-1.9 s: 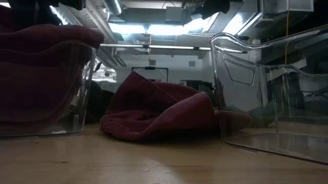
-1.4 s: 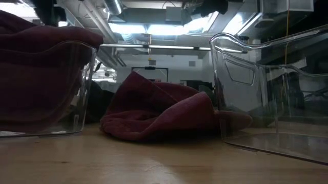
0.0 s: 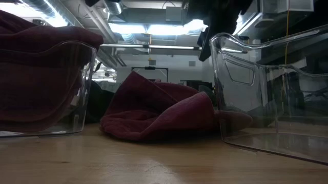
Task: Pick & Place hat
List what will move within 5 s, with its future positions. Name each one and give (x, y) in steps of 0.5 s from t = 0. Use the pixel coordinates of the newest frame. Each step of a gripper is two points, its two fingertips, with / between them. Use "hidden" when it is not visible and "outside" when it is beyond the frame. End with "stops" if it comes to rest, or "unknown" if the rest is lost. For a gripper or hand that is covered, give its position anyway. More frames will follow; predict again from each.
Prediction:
maroon cap: (170, 110) (170, 110) (170, 110) (170, 110) (170, 110) (164, 110) (160, 100) (160, 86) (163, 64) (169, 61) (175, 72)
left gripper: (89, 6)/(116, 1) (90, 8)/(121, 5) (92, 7)/(123, 3) (92, 7)/(124, 3) (92, 7)/(124, 3) (92, 7)/(125, 4) (94, 9)/(129, 5) (95, 11)/(128, 5) (86, 8)/(101, 8) (82, 7)/(91, 9) (82, 7)/(91, 8)
right gripper: (201, 61)/(213, 57) (189, 59)/(201, 54) (188, 80)/(197, 75) (195, 95)/(210, 98) (193, 98)/(206, 102) (194, 101)/(201, 101) (190, 85)/(196, 84) (186, 65)/(192, 64) (184, 43)/(189, 42) (186, 41)/(191, 40) (189, 52)/(195, 52)

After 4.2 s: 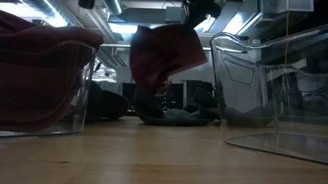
maroon cap: (165, 55) (171, 66) (178, 76) (190, 87) (175, 81) (152, 44) (150, 14) hidden hidden hidden hidden
dark green cap: (234, 111) (234, 111) (234, 111) (240, 112) (245, 112) stops
dark green cap: (170, 111) (170, 111) (170, 111) (178, 108) (194, 110) stops
right gripper: (183, 35)/(189, 33) (187, 46)/(193, 45) (191, 57)/(197, 56) (197, 71)/(203, 71) (186, 65)/(192, 65) (175, 32)/(181, 32) (175, 2)/(181, 2) outside outside outside outside

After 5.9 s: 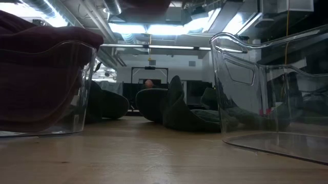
maroon cap: (145, 4) (113, 10) (131, 3) hidden hidden (50, 9) (44, 20) (40, 23) (30, 25) (32, 29) (34, 35)

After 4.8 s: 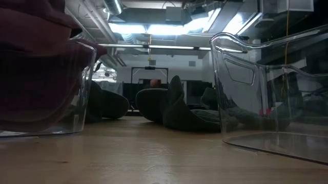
maroon cap: (33, 31) (34, 41) (35, 48) stops

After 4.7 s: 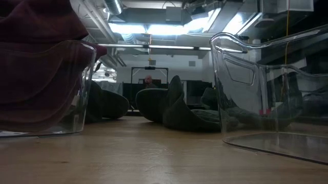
dark green cap: (196, 111) (196, 111) (196, 111) (196, 111) (196, 111) (196, 111) (196, 111) (196, 111) (196, 111) (196, 111) (188, 111)
right gripper: outside outside outside (191, 13)/(198, 11) (206, 14)/(212, 12) (226, 27)/(231, 25) (245, 65)/(252, 62) (244, 91)/(252, 88) (237, 104)/(247, 102) (229, 116)/(243, 113) (227, 118)/(240, 118)

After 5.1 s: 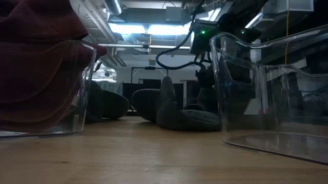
dark green cap: (239, 112) (234, 107) (233, 95) (231, 60) (229, 26) (236, 7) hidden hidden (305, 34) (306, 73) (296, 77)
dark green cap: (187, 111) (183, 112) (181, 112) (176, 113) stops
dark green cap: (168, 107) (165, 108) (164, 109) stops
right gripper: (228, 118)/(238, 118) (223, 106)/(231, 106) (224, 78)/(231, 78) (220, 32)/(228, 32) outside outside outside outside outside outside outside

